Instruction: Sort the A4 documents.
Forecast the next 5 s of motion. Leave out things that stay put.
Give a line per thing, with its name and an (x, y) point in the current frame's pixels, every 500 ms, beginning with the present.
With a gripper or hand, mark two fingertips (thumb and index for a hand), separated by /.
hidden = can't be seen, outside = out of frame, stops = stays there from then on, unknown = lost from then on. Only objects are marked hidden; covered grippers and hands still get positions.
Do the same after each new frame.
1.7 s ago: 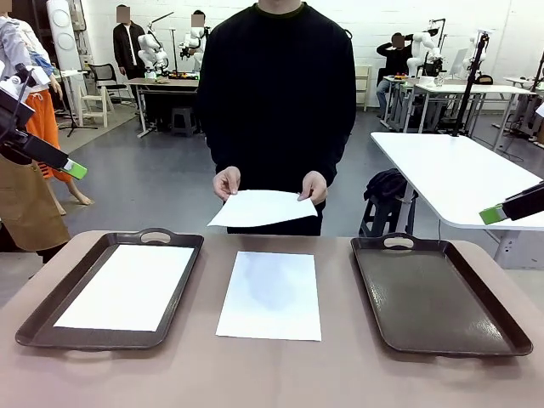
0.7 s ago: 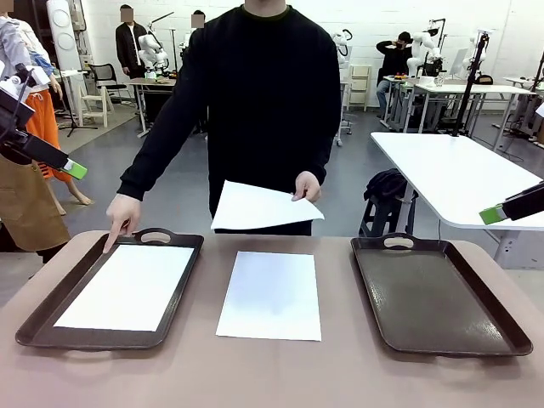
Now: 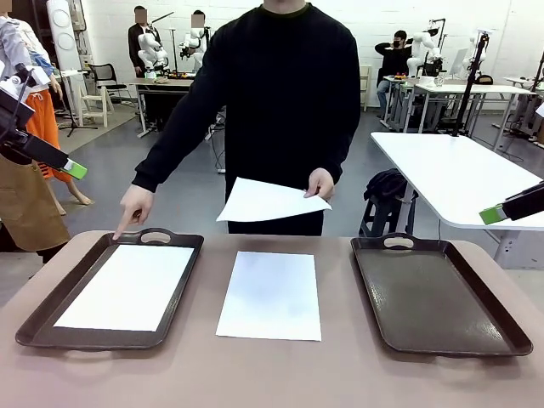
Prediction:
white A4 sheet: (270, 201) (272, 201) (273, 200) (269, 199) (269, 198) (269, 198) (270, 199) (269, 199) (273, 198) (275, 201) (275, 213)
hand on the left: (140, 224)/(115, 238) (143, 223)/(117, 237) (146, 222)/(120, 235) (144, 222)/(119, 235) (144, 222)/(119, 236) (146, 222)/(121, 237) (148, 222)/(122, 237) (149, 222)/(123, 237) stops
robot's left gripper: (82, 175)/(65, 167) (120, 191)/(105, 192) (173, 191)/(160, 211) (202, 188)/(188, 214) (227, 190)/(214, 219) (241, 189)/(232, 221) (249, 188)/(243, 218) (251, 195)/(249, 206) (251, 199)/(251, 201) stops

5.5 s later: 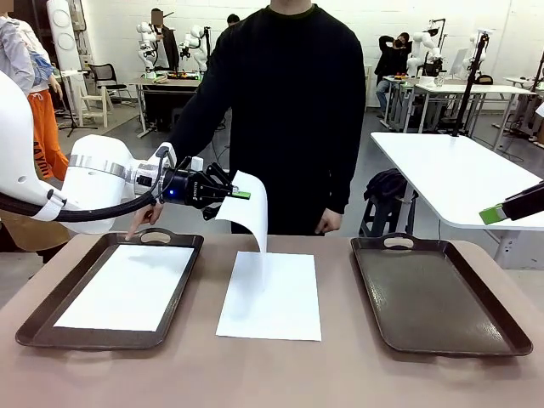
white A4 sheet: (254, 219) (246, 217) (223, 232) (184, 249) (159, 268) (144, 275) (131, 278) (127, 280) (126, 282) stops
hand on the left: (152, 224)/(128, 239) (153, 223)/(129, 238) (154, 223)/(129, 238) (155, 222)/(131, 237) (155, 221)/(132, 236) (156, 221)/(132, 235) (156, 221)/(133, 234) (156, 221)/(133, 234) (163, 220)/(141, 232) (195, 221)/(182, 227) (228, 222)/(224, 222)
hand on the right: (317, 232)/(324, 232) (322, 233)/(329, 233) (326, 232)/(332, 233) stops
robot's left gripper: (250, 200)/(250, 200) (248, 199)/(248, 200) (220, 207)/(220, 207) (177, 229)/(177, 229) (149, 250)/(149, 250) (114, 255)/(114, 255) (114, 264)/(114, 264) (111, 267)/(100, 270) (113, 262)/(84, 268) (111, 259)/(77, 265) (111, 260)/(78, 265)

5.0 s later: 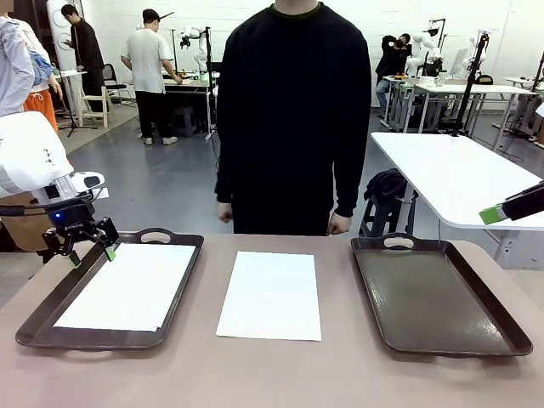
hand on the left: (228, 222)/(224, 222) (229, 228)/(222, 231) (229, 228)/(222, 232) (229, 228)/(223, 232) (230, 229)/(224, 232) (230, 229)/(224, 232) (230, 229)/(224, 232) (230, 229)/(224, 232) (230, 229)/(224, 233) (229, 230)/(222, 233) (230, 221)/(220, 225)
hand on the right: (329, 232)/(334, 234) (322, 233)/(328, 235) (321, 233)/(327, 235) (321, 233)/(327, 235) (320, 233)/(326, 235) (320, 233)/(326, 235) (320, 233)/(326, 235) (320, 233)/(326, 235) (321, 233)/(327, 235) (321, 234)/(327, 235) (315, 220)/(322, 225)
robot's left gripper: (111, 260)/(78, 265) (111, 260)/(78, 265) (111, 260)/(78, 265) (111, 260)/(78, 265) (121, 223)/(90, 223) (147, 162)/(121, 156) (137, 203)/(119, 200) (120, 184)/(102, 178) (126, 190)/(110, 187) stops

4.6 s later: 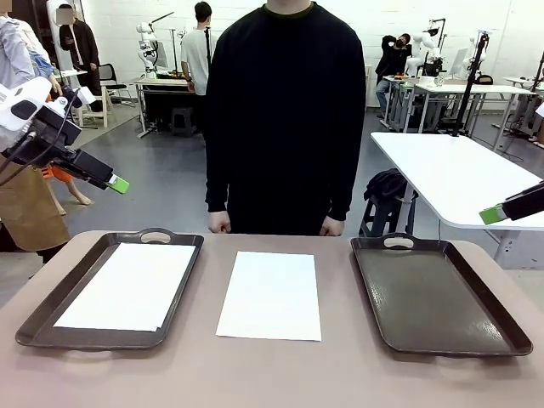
white A4 sheet: (272, 295) (272, 295) (272, 295) (271, 285) (263, 242) (257, 214) (258, 204) (257, 202) (254, 201) (249, 205) (245, 210)
hand on the left: (229, 230)/(222, 233) (230, 218)/(219, 224) (252, 255)/(233, 259) (255, 249)/(237, 250) (241, 221)/(227, 223) (235, 197)/(223, 202) (240, 185)/(228, 192) (249, 185)/(240, 192) (252, 190)/(246, 195) (245, 192)/(241, 195) (237, 194)/(235, 196)
hand on the right: (321, 234)/(327, 235) (314, 217)/(320, 222) (290, 240)/(303, 259) (288, 238)/(299, 253) (290, 215)/(300, 224) (290, 202)/(301, 207) (292, 196)/(303, 201) (292, 194)/(302, 199) (292, 192)/(301, 198) (323, 202)/(338, 209) (364, 215)/(386, 223)

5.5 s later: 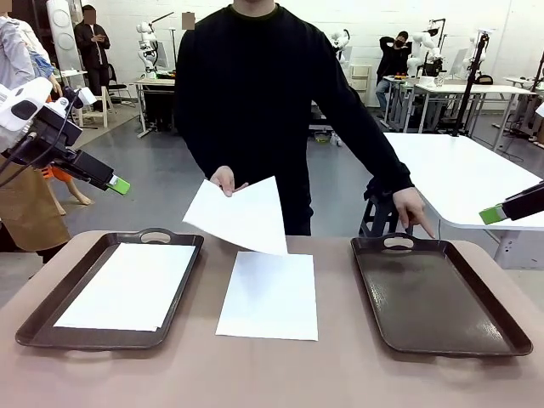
white A4 sheet: (241, 214) (230, 213) (236, 214) (237, 214) (239, 213) (243, 213) (245, 212) (248, 212) stops
hand on the left: (229, 196)/(230, 196) (233, 190)/(233, 192) (241, 188)/(238, 190) (241, 187)/(239, 190) (242, 187)/(240, 190) (244, 187)/(242, 190) stops
hand on the right: (405, 227)/(434, 237) (411, 229)/(441, 239) (414, 231)/(442, 241) (414, 231)/(443, 242) stops
robot's right gripper: (509, 206)/(484, 218) (509, 206)/(484, 218) (466, 242)/(443, 240) (406, 271)/(386, 249) (345, 264)/(331, 235) (314, 245)/(303, 214) (297, 241)/(290, 209) (287, 223)/(283, 190) (273, 226)/(268, 196) (268, 223)/(264, 205) (273, 214)/(273, 209)

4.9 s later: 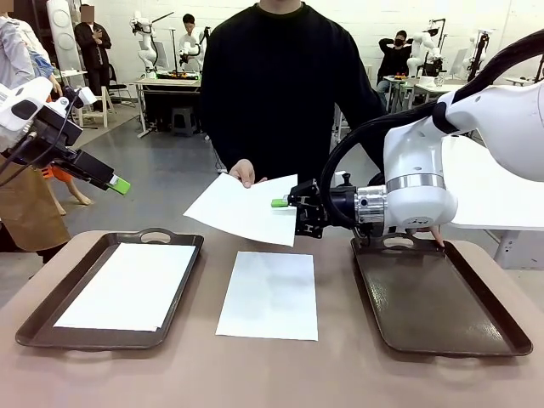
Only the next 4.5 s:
white A4 sheet: (248, 210) (248, 209) (250, 218) (261, 230) (267, 231) (300, 228) (333, 224) (375, 230) (377, 252) (404, 283)
hand on the left: (247, 187)/(246, 190) (247, 186)/(246, 190) (246, 191)/(242, 194) (240, 216)/(235, 221) (225, 230)/(219, 233) stops
hand on the right: (414, 232)/(443, 246) (414, 232)/(442, 245) (414, 232)/(443, 244) (414, 233)/(444, 247) (413, 235)/(444, 249) (411, 233)/(439, 246) (408, 230)/(434, 243) (405, 228)/(428, 240) (403, 227)/(422, 238) (400, 227)/(415, 237)
robot's right gripper: (272, 214)/(271, 210) (273, 212)/(273, 212) (272, 212)/(272, 211) (273, 212)/(273, 211) (273, 212)/(273, 211) (273, 212)/(273, 211) (318, 201)/(318, 200) (390, 204)/(390, 204) (385, 227)/(385, 226) (414, 262)/(414, 261)

